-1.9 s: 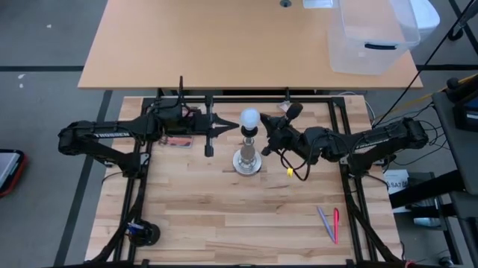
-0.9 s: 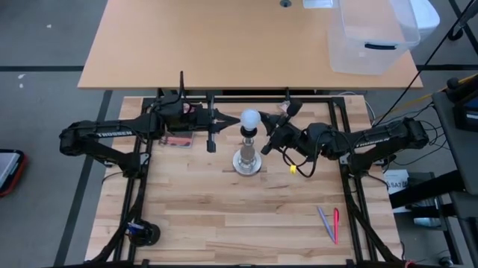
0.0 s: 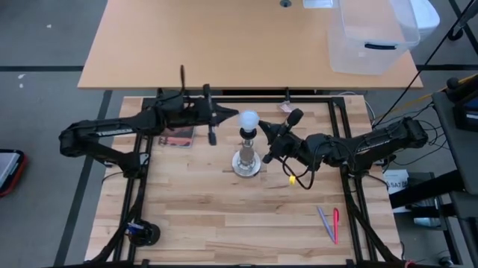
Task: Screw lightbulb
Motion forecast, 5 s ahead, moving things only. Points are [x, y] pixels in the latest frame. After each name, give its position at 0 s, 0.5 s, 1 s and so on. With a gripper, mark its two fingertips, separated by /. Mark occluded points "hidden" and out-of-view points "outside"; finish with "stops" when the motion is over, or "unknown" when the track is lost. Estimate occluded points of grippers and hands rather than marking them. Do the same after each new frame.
robot's left gripper: [238, 112]/[238, 112] [237, 128]/[237, 128] [242, 124]/[242, 124] [241, 119]/[241, 119] [242, 112]/[242, 112] [235, 118]/[235, 118] [237, 125]/[237, 125] [238, 122]/[238, 123] [236, 116]/[236, 116] [234, 115]/[235, 115] [234, 126]/[234, 126]
robot's right gripper: [259, 121]/[259, 121] [257, 111]/[257, 111] [257, 111]/[257, 111] [256, 117]/[256, 117] [250, 128]/[250, 128] [259, 120]/[259, 120] [256, 106]/[256, 106] [254, 111]/[254, 111] [254, 122]/[254, 122] [258, 127]/[258, 127] [257, 111]/[257, 111]

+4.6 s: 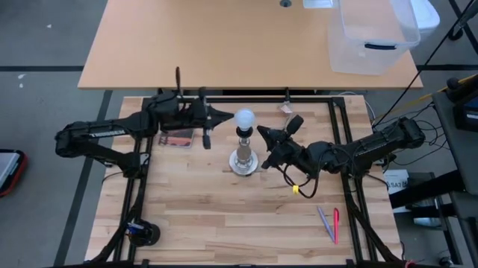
robot's left gripper: [233, 115]/[233, 115] [235, 127]/[235, 127] [236, 120]/[236, 121] [239, 115]/[239, 115] [234, 105]/[234, 105] [233, 121]/[233, 121] [238, 128]/[238, 128] [240, 127]/[240, 127] [239, 120]/[239, 120] [239, 113]/[239, 113] [236, 112]/[236, 112]
robot's right gripper: [258, 125]/[258, 125] [257, 109]/[257, 109] [253, 111]/[253, 111] [253, 118]/[253, 118] [254, 127]/[254, 127] [256, 116]/[256, 116] [253, 109]/[253, 109] [251, 113]/[251, 113] [253, 117]/[253, 117] [248, 129]/[248, 129] [250, 131]/[250, 131]

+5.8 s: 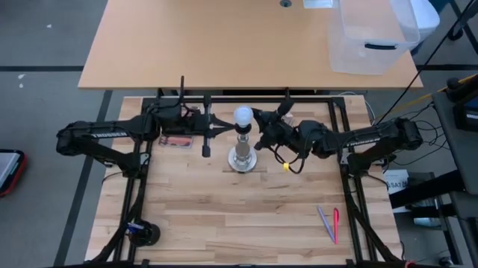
white light bulb: [243, 116] [243, 115] [238, 117] [231, 118] [229, 117] stops
silver lamp base: [243, 150] [243, 150] [238, 150] [233, 150] stops
bundled power cord with tag: [285, 131] [285, 131] [285, 152] [284, 177] [284, 190] [284, 204] stops
robot's left gripper: [235, 128]/[235, 128] [235, 122]/[235, 122] [236, 121]/[236, 122] [236, 112]/[236, 112] [237, 115]/[237, 115] [229, 115]/[229, 115] [222, 105]/[222, 105] [217, 119]/[217, 119] [218, 120]/[218, 120] [215, 127]/[215, 127] [219, 123]/[219, 123]
robot's right gripper: [251, 109]/[251, 109] [249, 109]/[249, 109] [249, 116]/[249, 116] [246, 128]/[246, 128] [247, 131]/[247, 131] [247, 132]/[247, 132] [249, 126]/[250, 124] [240, 136]/[244, 124] [239, 129]/[244, 116] [241, 120]/[243, 116] [244, 108]/[244, 108]

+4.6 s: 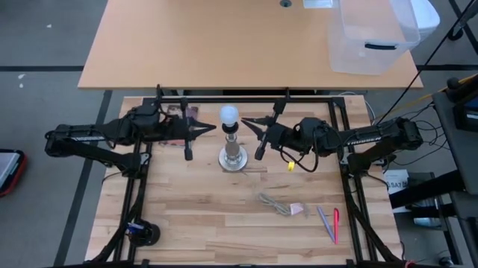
robot's left gripper: [215, 128]/[215, 128] [222, 121]/[222, 122] [222, 117]/[222, 117] [221, 114]/[221, 114] [221, 121]/[221, 121] [220, 124]/[220, 124] [219, 118]/[219, 118] [222, 116]/[222, 116] [223, 109]/[223, 109] [216, 116]/[216, 116] [227, 124]/[227, 125]
robot's right gripper: [242, 119]/[242, 118] [244, 107]/[244, 107] [242, 111]/[242, 111] [240, 125]/[240, 125] [243, 109]/[243, 109] [234, 100]/[234, 100] [232, 105]/[232, 105] [233, 112]/[233, 112] [231, 123]/[231, 123] [236, 113]/[236, 113] [237, 106]/[237, 106]

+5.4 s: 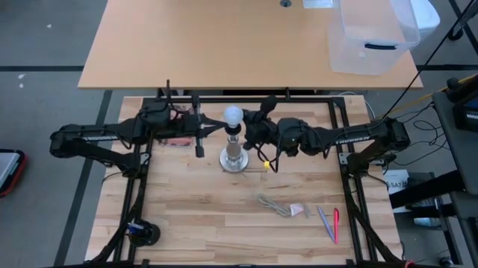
bundled power cord with tag: [284, 208] [263, 213] [242, 218] [230, 221] [230, 221] [230, 221] [230, 221] [230, 221] [230, 221] [228, 220] [226, 218]
robot's left gripper: [227, 122]/[227, 123] [225, 116]/[225, 116] [223, 113]/[223, 113] [220, 123]/[220, 123] [224, 118]/[224, 119] [223, 114]/[223, 114] [222, 110]/[222, 111] [219, 118]/[219, 118] [227, 118]/[227, 118] [225, 112]/[225, 112] [224, 107]/[224, 108]
robot's right gripper: [237, 111]/[237, 111] [239, 115]/[239, 115] [237, 123]/[237, 123] [244, 115]/[245, 115] [245, 106]/[245, 106] [244, 112]/[244, 112] [242, 122]/[242, 122] [247, 109]/[247, 109] [244, 105]/[244, 105] [242, 112]/[242, 112] [242, 121]/[242, 121]

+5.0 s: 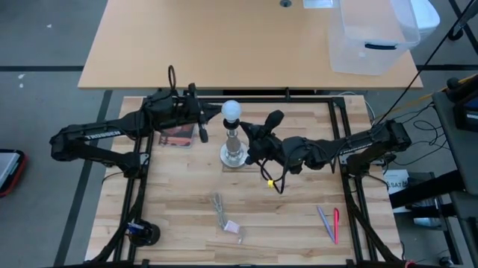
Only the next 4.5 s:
bundled power cord with tag: [226, 218] [226, 218] [226, 218] [226, 218] [226, 218] [226, 218] [225, 217] [220, 213] [217, 210] [217, 210]
robot's left gripper: [224, 107]/[224, 108] [218, 117]/[218, 117] [223, 116]/[223, 116] [222, 110]/[222, 110] [218, 106]/[218, 106] [222, 117]/[222, 117] [223, 111]/[223, 111] [223, 103]/[223, 103] [218, 112]/[218, 112] [219, 111]/[219, 111]
robot's right gripper: [242, 121]/[242, 121] [245, 107]/[245, 107] [242, 103]/[242, 103] [240, 112]/[240, 112] [241, 121]/[241, 121] [242, 105]/[242, 105] [241, 108]/[241, 108] [238, 122]/[238, 122] [242, 104]/[242, 104] [239, 103]/[239, 103]

